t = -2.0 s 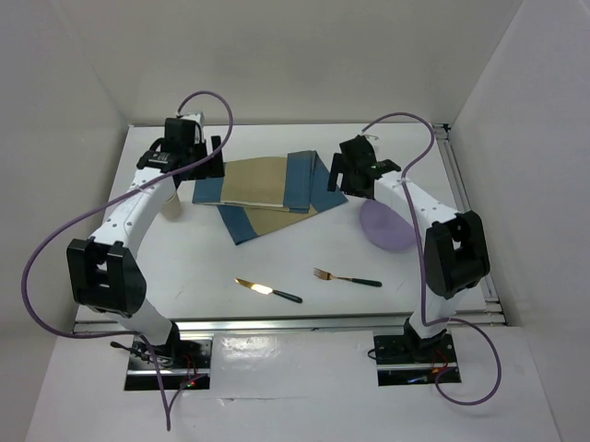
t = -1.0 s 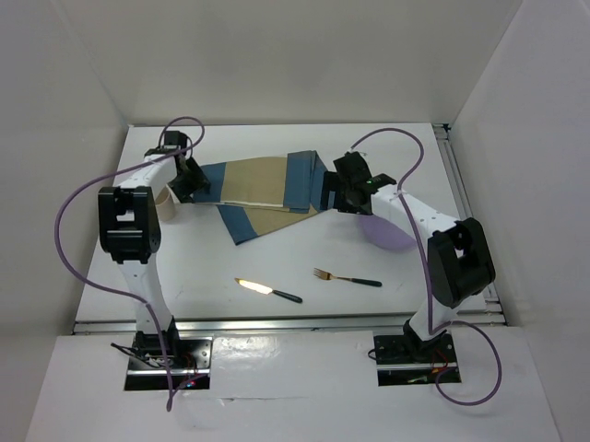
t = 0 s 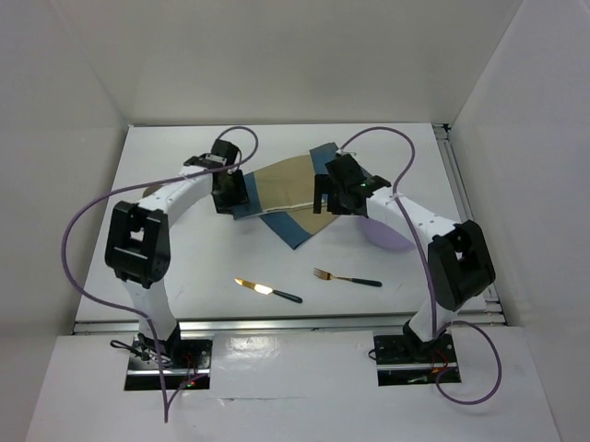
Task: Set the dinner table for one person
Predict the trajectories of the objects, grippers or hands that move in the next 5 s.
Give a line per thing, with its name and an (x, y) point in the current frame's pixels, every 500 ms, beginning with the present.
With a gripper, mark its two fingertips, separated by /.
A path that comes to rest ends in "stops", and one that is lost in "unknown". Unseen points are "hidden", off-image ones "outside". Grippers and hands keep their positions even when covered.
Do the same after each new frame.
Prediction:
blue and tan placemat: (302, 192) (302, 192) (302, 192) (297, 197) (293, 201) (297, 198) (303, 192) (314, 190) (324, 191) (327, 190) (312, 182)
robot's left gripper: (232, 212)/(247, 208) (165, 197)/(180, 186) (166, 213)/(181, 201) (172, 212)/(188, 201) (221, 245)/(239, 237) (251, 260)/(269, 257) (274, 267)/(289, 260) (271, 261)/(288, 255) (277, 251)/(293, 249) (293, 250)/(294, 250) (269, 232)/(270, 232)
robot's right gripper: (318, 209)/(347, 210) (229, 215)/(253, 206) (234, 218)/(244, 213) (239, 205)/(239, 205) (278, 131)/(278, 131) (278, 145)/(278, 145) (292, 140)/(292, 140) (324, 127)/(324, 127) (327, 126)/(327, 126) (334, 124)/(334, 124) (339, 123)/(339, 123)

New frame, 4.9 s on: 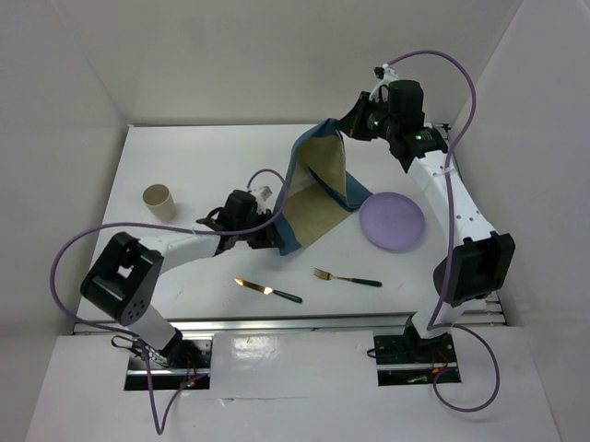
blue and tan placemat: (320, 187) (278, 163) (268, 186) (264, 192) (250, 182) (244, 183) (247, 187) (272, 199) (276, 208) (277, 211) (277, 213)
robot's left gripper: (282, 243)/(282, 243) (210, 151)/(211, 151) (182, 156)/(183, 156) (199, 148)/(200, 148) (192, 127)/(216, 119) (207, 156)/(220, 153) (205, 172)/(218, 169) (215, 204)/(228, 200) (218, 235)/(230, 231) (216, 245)/(227, 241) (215, 240)/(227, 237)
robot's right gripper: (338, 124)/(338, 124) (351, 115)/(351, 115) (363, 139)/(363, 139) (349, 141)/(349, 141) (335, 137)/(352, 143) (277, 184)/(291, 184) (289, 200)/(301, 202) (321, 214)/(333, 217) (328, 220)/(339, 223) (329, 224)/(341, 227) (328, 216)/(343, 219)

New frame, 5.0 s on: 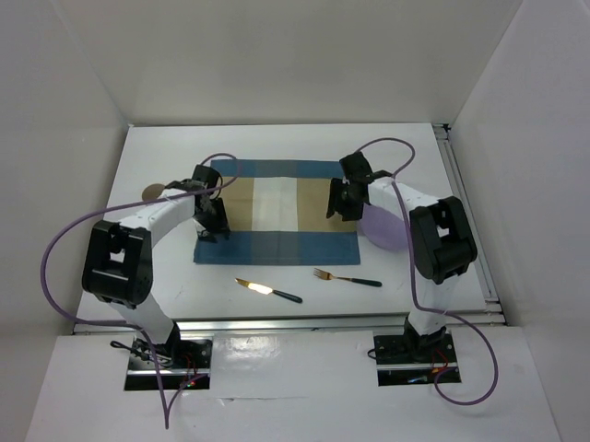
beige cup: (159, 202) (159, 202) (159, 202) (160, 205) (167, 202) (224, 197) (307, 213) (316, 213) (316, 212) (314, 200) (322, 172)
robot's left gripper: (215, 240)/(227, 237) (176, 183)/(195, 175) (163, 193)/(179, 186) (168, 192)/(169, 191) (170, 190)/(171, 189) (244, 189)/(246, 189) (320, 208)/(321, 208) (313, 209)/(333, 213) (227, 171)/(255, 167) (207, 182)/(234, 176) (205, 205)/(233, 200)
robot's right gripper: (328, 216)/(343, 219) (322, 189)/(339, 192) (320, 189)/(338, 192) (320, 191)/(338, 194) (324, 190)/(342, 194) (341, 195)/(359, 200) (364, 195)/(382, 202) (363, 195)/(382, 202) (324, 201)/(342, 204) (329, 198)/(329, 198) (332, 157)/(332, 157)

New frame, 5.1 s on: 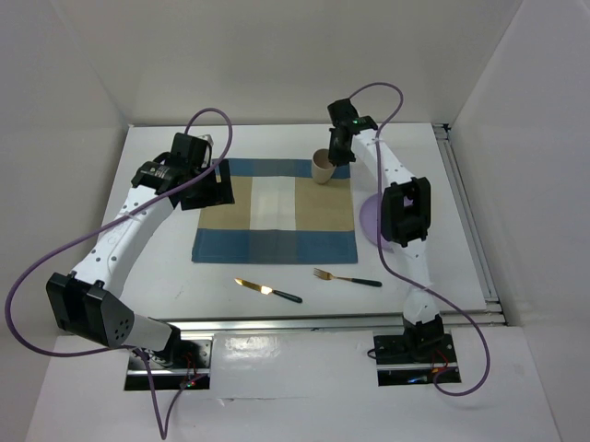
beige cup: (324, 166) (329, 166) (336, 164) stops
purple plate: (392, 222) (392, 222) (392, 222) (392, 222) (392, 222) (392, 222) (392, 222) (392, 222) (391, 211) (366, 181) (278, 201)
robot's left gripper: (205, 205)/(233, 200) (205, 205)/(233, 200) (206, 208)/(233, 204) (206, 241)/(229, 234) (206, 252)/(228, 243) (205, 260)/(228, 250) (199, 224)/(227, 211) (209, 222)/(238, 214) (210, 221)/(238, 214) (206, 188)/(233, 180) (191, 206)/(222, 195)
robot's right gripper: (337, 165)/(337, 165) (343, 165)/(343, 165) (351, 164)/(352, 164) (353, 164)/(353, 164) (350, 164)/(350, 164) (337, 160)/(360, 163) (370, 155)/(397, 167) (399, 241)/(414, 265) (401, 243)/(401, 243) (393, 195)/(393, 195) (308, 208)/(308, 208)

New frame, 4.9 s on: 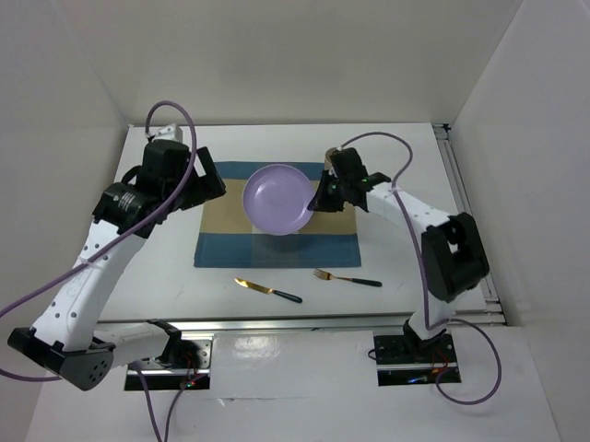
gold knife with dark handle: (268, 290) (268, 290) (268, 290) (268, 290) (271, 287) (280, 272) (318, 234) (333, 223) stops
robot's left gripper: (191, 196)/(223, 185) (203, 245)/(233, 236) (219, 258)/(249, 249) (214, 254)/(245, 245) (195, 234)/(227, 222) (190, 220)/(223, 206) (191, 218)/(225, 206) (193, 218)/(226, 206) (196, 216)/(230, 205) stops
robot's right gripper: (311, 207)/(311, 207) (306, 216)/(307, 216) (302, 202)/(326, 208) (278, 271)/(297, 258) (284, 300)/(292, 289) (290, 281)/(292, 280) (331, 234)/(335, 234) (326, 231)/(347, 234) (350, 256)/(373, 262) (338, 269)/(366, 275) (331, 282)/(353, 281)

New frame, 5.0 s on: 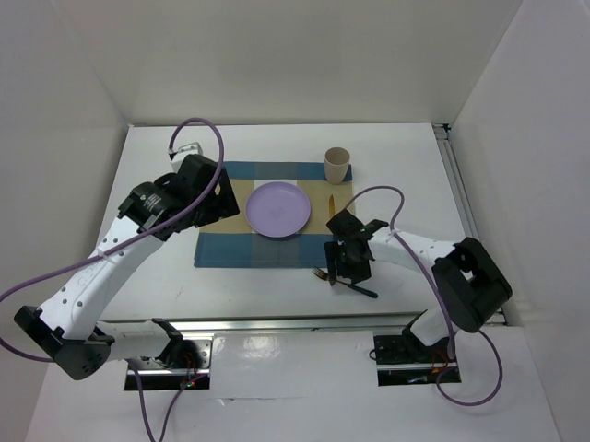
gold fork with dark handle: (345, 284) (332, 288) (308, 280) (282, 264) (271, 273) (270, 273) (257, 257) (224, 201) (227, 207) (230, 214) (231, 219)
robot's left gripper: (199, 216)/(232, 206) (200, 216)/(233, 206) (200, 215)/(233, 205) (195, 210)/(229, 199) (194, 210)/(228, 198) (184, 200)/(219, 188) (178, 188)/(214, 176) (177, 193)/(213, 181) stops
robot's right gripper: (332, 283)/(352, 282) (329, 289)/(329, 289) (301, 262)/(301, 262) (280, 255)/(280, 255) (270, 260)/(282, 255) (272, 289)/(283, 282) (248, 259)/(249, 259) (222, 214)/(224, 214) (224, 218)/(227, 219) (228, 227)/(230, 227) (222, 231)/(235, 233)

